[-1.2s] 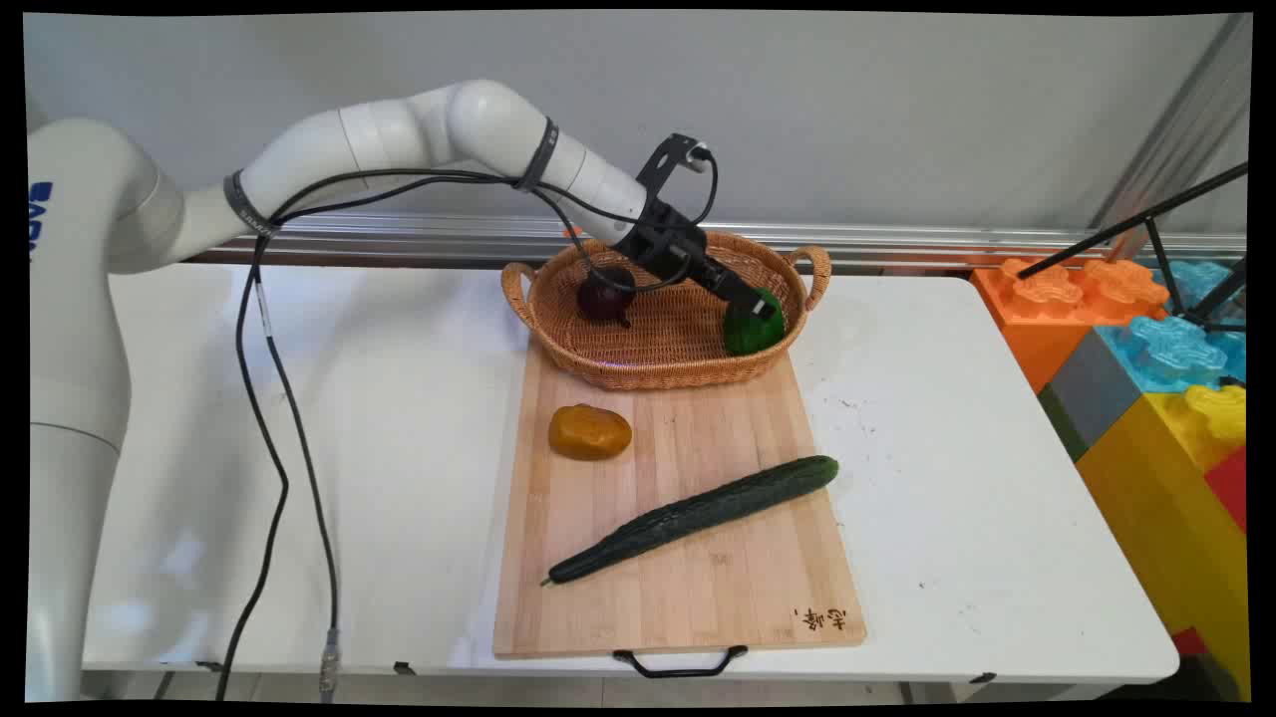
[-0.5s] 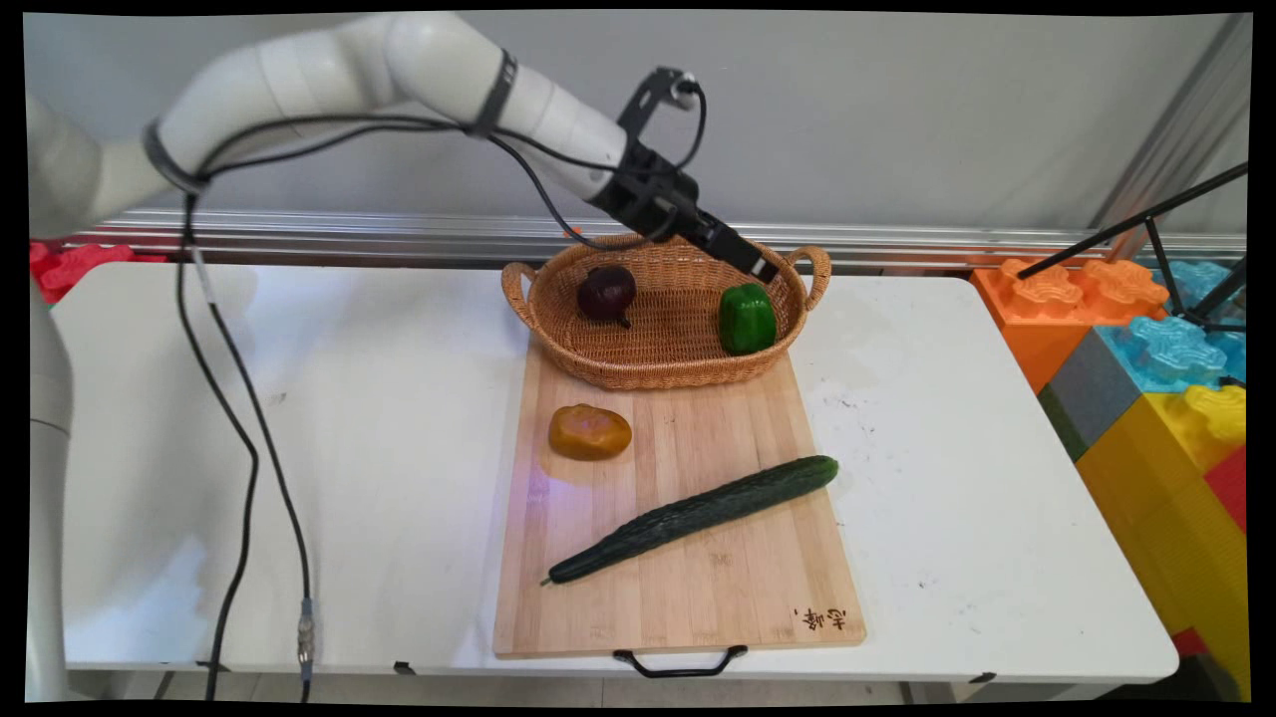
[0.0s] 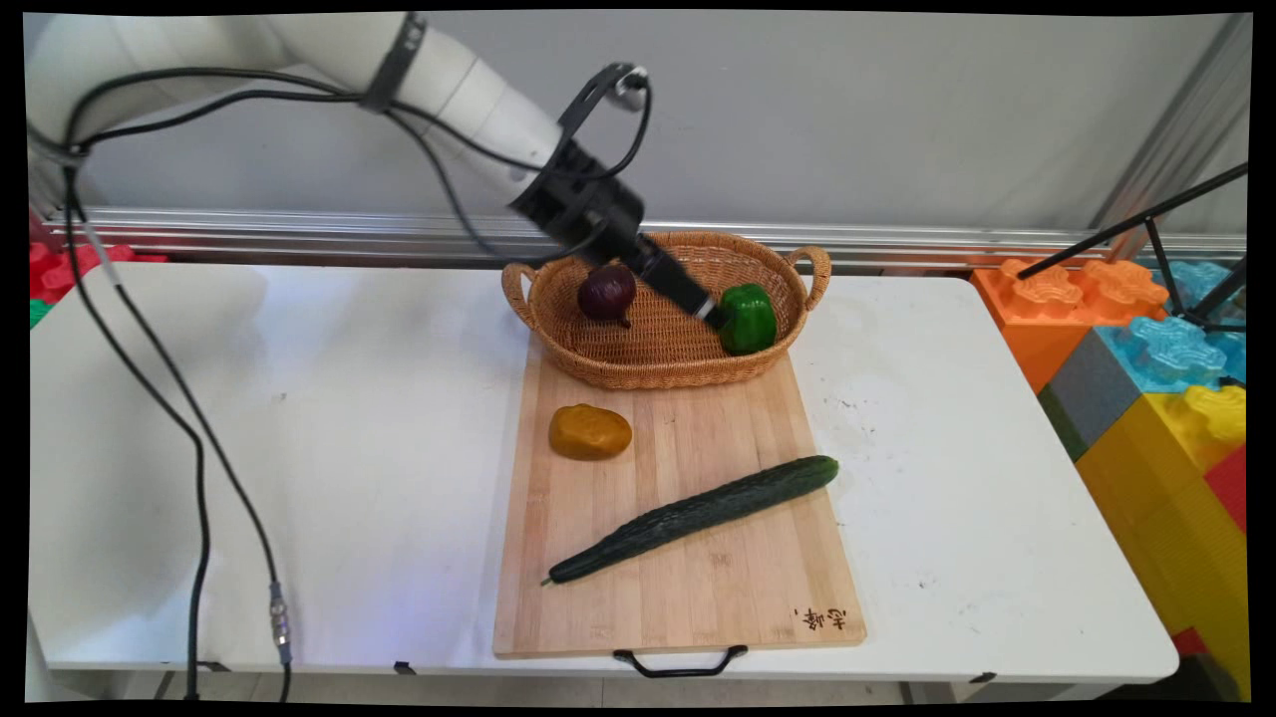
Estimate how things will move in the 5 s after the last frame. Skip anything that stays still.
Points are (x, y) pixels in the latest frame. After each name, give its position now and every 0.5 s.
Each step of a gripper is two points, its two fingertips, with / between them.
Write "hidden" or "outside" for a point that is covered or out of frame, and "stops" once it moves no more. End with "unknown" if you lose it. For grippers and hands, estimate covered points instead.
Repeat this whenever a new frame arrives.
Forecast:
long dark green cucumber: (694, 514) (694, 514) (694, 514) (694, 514) (694, 514) (700, 505) (724, 448) (762, 321) (776, 219) (743, 206) (716, 235)
black robot gripper: (724, 325)/(720, 305) (710, 415)/(694, 378) (700, 499)/(674, 447) (713, 526)/(690, 475) (717, 535)/(698, 493) (718, 519)/(706, 491) (741, 458)/(729, 435) (778, 328)/(766, 309) (788, 226)/(776, 208) (752, 216)/(739, 197) (724, 245)/(712, 225)

